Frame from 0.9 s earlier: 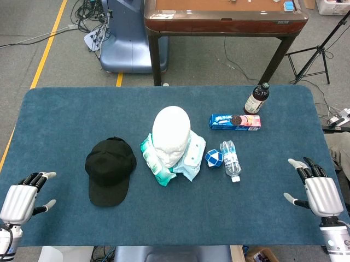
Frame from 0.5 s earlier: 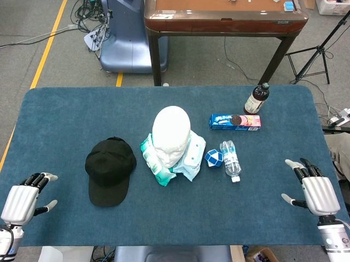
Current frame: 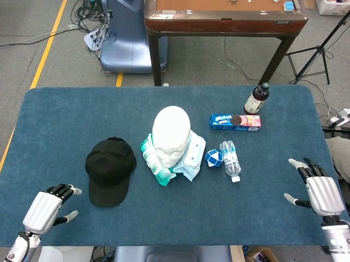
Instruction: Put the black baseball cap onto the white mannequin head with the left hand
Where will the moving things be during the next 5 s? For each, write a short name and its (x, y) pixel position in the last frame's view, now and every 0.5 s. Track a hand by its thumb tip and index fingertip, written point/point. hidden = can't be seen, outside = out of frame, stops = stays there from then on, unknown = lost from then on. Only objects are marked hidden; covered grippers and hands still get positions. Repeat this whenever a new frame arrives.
black baseball cap: (110, 171) (110, 171) (110, 170) (105, 165) (102, 160) (103, 162) (103, 162) (102, 160) (98, 152) (95, 144) (94, 139)
left hand: (77, 212)/(81, 193) (93, 209)/(103, 194) (102, 203)/(114, 190) (95, 191)/(106, 175) (91, 187)/(99, 170) (97, 193)/(102, 177) (100, 197)/(104, 180) (99, 195)/(103, 178) (95, 184)/(97, 168) (90, 174)/(90, 158) (88, 166)/(87, 153)
right hand: (284, 194)/(289, 159) (288, 194)/(294, 159) (290, 193)/(296, 159) stops

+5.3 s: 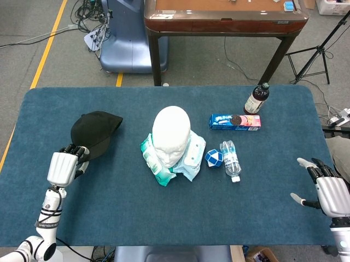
black baseball cap: (94, 136) (95, 134) (102, 132) (101, 116) (127, 109) (161, 114) (169, 126) (167, 136) stops
left hand: (88, 161)/(89, 152) (86, 157)/(85, 152) (83, 153)/(82, 150) (77, 146)/(75, 142) (98, 142)/(96, 137) (136, 147)/(137, 141) (149, 154)/(151, 150) (144, 165)/(147, 160) (141, 168)/(146, 158) (125, 172)/(131, 159) (94, 185)/(94, 176)

